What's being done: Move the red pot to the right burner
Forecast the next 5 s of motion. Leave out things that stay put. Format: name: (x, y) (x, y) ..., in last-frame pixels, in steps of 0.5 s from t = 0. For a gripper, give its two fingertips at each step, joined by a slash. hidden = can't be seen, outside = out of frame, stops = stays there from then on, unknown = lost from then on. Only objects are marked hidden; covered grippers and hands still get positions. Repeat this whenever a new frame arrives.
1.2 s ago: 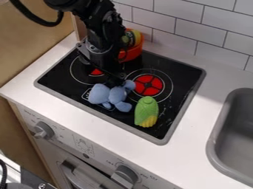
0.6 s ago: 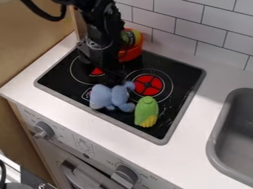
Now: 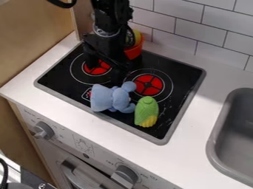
red pot with gray handle: (120, 43) (120, 43) (120, 43) (120, 43) (119, 43) (116, 45) (114, 50) (112, 59) (122, 64) (133, 69) (140, 72)
yellow bottle with dark label: (119, 40) (119, 40) (119, 40) (118, 40) (116, 39) (114, 40) (112, 44) (112, 55) (123, 61) (134, 67) (141, 71)
black robot gripper: (90, 68)/(117, 83) (103, 59)/(130, 72) (112, 51)/(136, 66) (117, 49)/(139, 66) (121, 51)/(138, 63) (124, 55)/(135, 63) (126, 60)/(134, 67) (130, 71)/(137, 77) (142, 77)/(149, 83) (154, 83)/(161, 89) (161, 87)/(170, 93)

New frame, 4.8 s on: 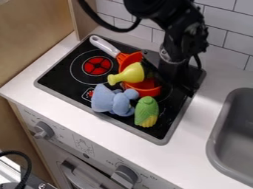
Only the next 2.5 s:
black robot gripper: (161, 86)/(169, 92) (161, 87)/(171, 94) (155, 81)/(178, 95) (150, 76)/(180, 93) (141, 66)/(173, 84) (112, 61)/(140, 82)

